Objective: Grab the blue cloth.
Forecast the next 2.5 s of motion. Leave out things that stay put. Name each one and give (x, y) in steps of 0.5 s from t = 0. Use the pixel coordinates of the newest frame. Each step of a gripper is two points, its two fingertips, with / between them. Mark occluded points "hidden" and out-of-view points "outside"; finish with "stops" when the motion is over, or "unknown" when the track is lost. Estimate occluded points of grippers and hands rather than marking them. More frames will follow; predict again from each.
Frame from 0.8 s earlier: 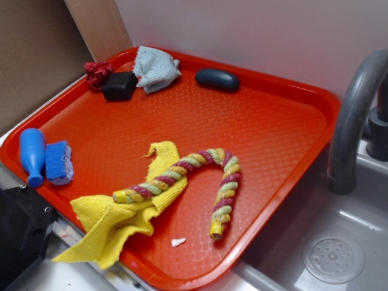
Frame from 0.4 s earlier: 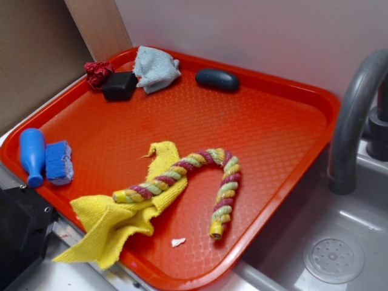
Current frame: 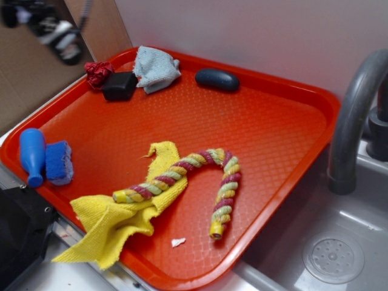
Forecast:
light blue cloth: (156, 69) (156, 69) (156, 69) (160, 69) (155, 69) (145, 73)
black block: (119, 86) (119, 86) (119, 86) (116, 87) (115, 87) (111, 90)
robot's right gripper: (54, 37)/(75, 53) (86, 50)/(109, 66) (99, 59)/(123, 76) (151, 69)/(174, 86) (153, 69)/(170, 81) (143, 79)/(150, 85)

